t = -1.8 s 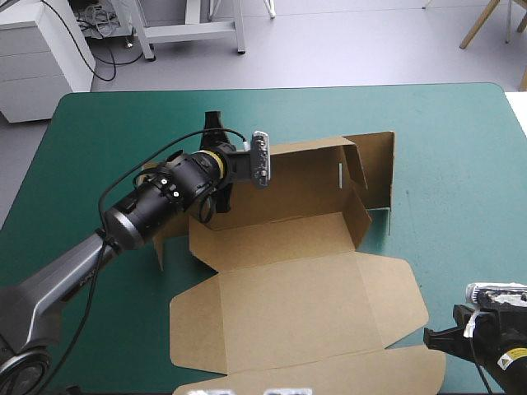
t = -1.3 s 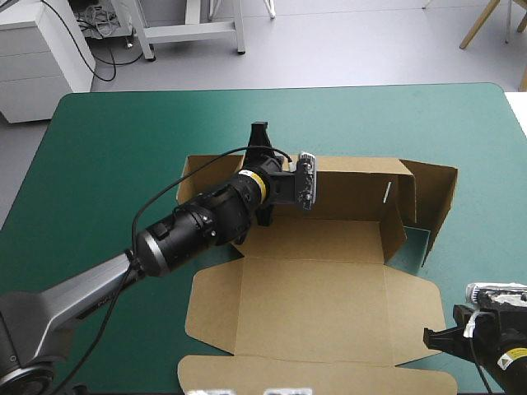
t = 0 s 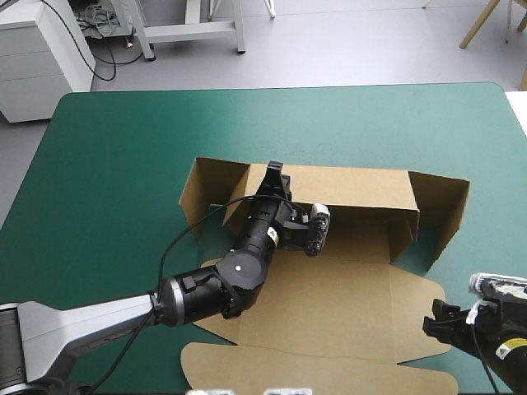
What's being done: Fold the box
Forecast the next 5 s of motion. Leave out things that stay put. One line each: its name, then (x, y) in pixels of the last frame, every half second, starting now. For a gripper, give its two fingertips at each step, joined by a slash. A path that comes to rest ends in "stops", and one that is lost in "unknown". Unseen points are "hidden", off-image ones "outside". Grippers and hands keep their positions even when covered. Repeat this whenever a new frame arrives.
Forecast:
brown cardboard box: (322, 280) (322, 280) (322, 280) (322, 280) (321, 280) (318, 280) (316, 280) (316, 278) (316, 277) (312, 276) (304, 275)
left gripper: (278, 170)/(272, 229) (278, 170)/(272, 229) (278, 170)/(272, 229) (277, 170)/(272, 228) (271, 170)/(272, 227) (268, 170)/(273, 226) (267, 169)/(274, 225) (266, 165)/(274, 221) (265, 162)/(275, 218) (269, 160)/(276, 216) (277, 160)/(277, 217)
right gripper: (424, 325)/(434, 307) (433, 219)/(446, 229) (424, 177)/(438, 189) (415, 149)/(430, 162) (413, 166)/(427, 178) (417, 175)/(431, 188) (421, 184)/(435, 197) (424, 187)/(438, 200) (427, 191)/(441, 204) (422, 212)/(433, 218) (408, 254)/(412, 244)

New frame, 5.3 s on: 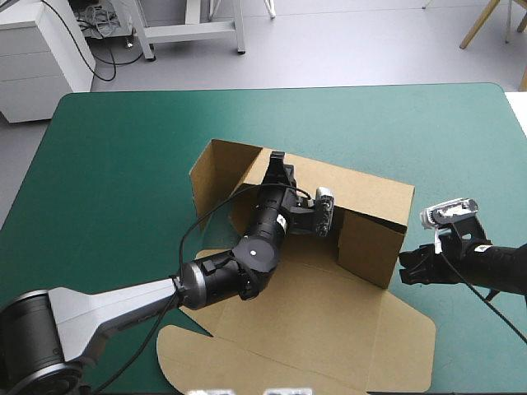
brown cardboard box: (300, 274) (301, 273) (302, 272) (303, 271) (304, 271) (305, 270) (305, 272) (304, 273) (302, 273) (310, 274) (314, 268)
left gripper: (282, 160)/(278, 217) (280, 159)/(278, 217) (279, 158)/(277, 216) (277, 158)/(276, 215) (270, 157)/(273, 214) (266, 157)/(271, 213) (273, 158)/(275, 214) (279, 159)/(276, 208) (281, 154)/(263, 179) (242, 137)/(204, 148) (162, 174)/(76, 134)
right gripper: (400, 276)/(400, 258) (392, 263)/(394, 245) (384, 250)/(387, 232) (376, 237)/(381, 220) (367, 221)/(378, 210) (360, 209)/(375, 203) (355, 211)/(371, 205) (354, 209)/(370, 205) (356, 197)/(374, 199) (342, 171)/(365, 178) (340, 154)/(362, 164)

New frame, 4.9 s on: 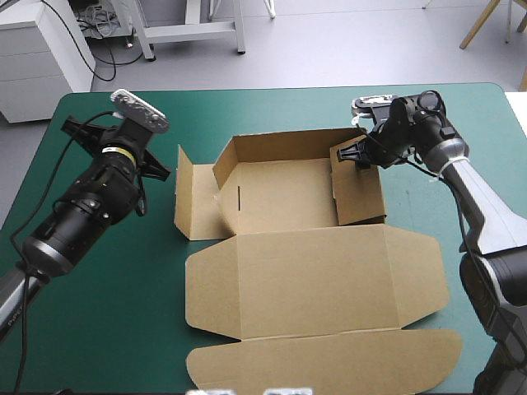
brown cardboard box: (314, 268) (313, 267) (313, 267) (314, 266) (329, 246) (347, 207) (338, 204) (327, 221) (308, 236) (277, 250) (261, 261)
left gripper: (167, 174)/(71, 128) (131, 174)/(114, 171) (137, 175)/(122, 172) (143, 176)/(128, 173) (145, 177)/(129, 173) (155, 172)/(141, 166) (178, 158)/(168, 149) (205, 149)/(198, 145) (214, 159)/(203, 162) (205, 177)/(192, 181) (196, 188)/(174, 195)
right gripper: (338, 156)/(361, 166) (347, 142)/(370, 152) (340, 155)/(363, 166) (333, 165)/(358, 177) (359, 144)/(383, 155) (411, 112)/(428, 120) (409, 109)/(424, 117) (381, 123)/(397, 130) (344, 133)/(361, 141) (308, 144)/(328, 151) (288, 157)/(314, 164)

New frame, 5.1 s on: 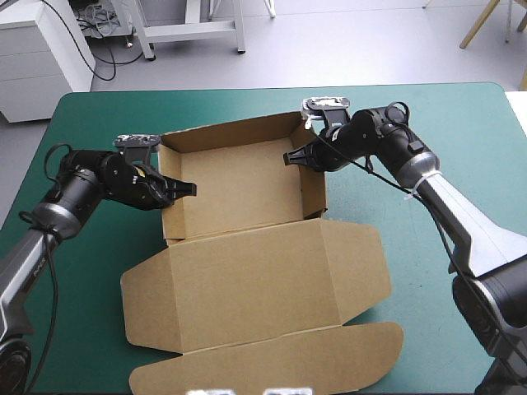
brown cardboard box: (259, 263) (264, 278) (262, 279) (260, 279) (259, 280) (259, 280) (271, 277) (306, 271) (385, 247) (458, 246) (461, 248)
left gripper: (195, 190)/(171, 197) (220, 190)/(192, 204) (219, 174)/(194, 185) (216, 157)/(195, 165) (207, 147)/(186, 148) (184, 195)/(165, 176) (165, 271)/(154, 242) (149, 336)/(140, 296) (139, 378)/(128, 332) stops
right gripper: (285, 159)/(311, 166) (300, 181)/(331, 190) (302, 171)/(330, 182) (304, 160)/(329, 173) (306, 154)/(329, 168) (305, 170)/(327, 184) (311, 180)/(336, 194) (337, 168)/(366, 182) (415, 146)/(447, 168) outside outside

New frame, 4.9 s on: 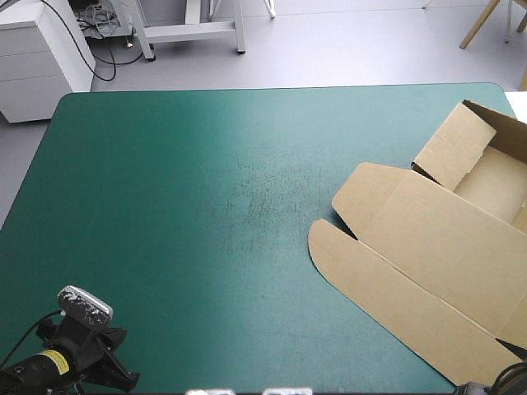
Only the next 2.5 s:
right gripper: outside (516, 134)/(524, 141) (449, 244)/(477, 225) (439, 293)/(468, 268) (429, 342)/(458, 311) (423, 371)/(452, 337)

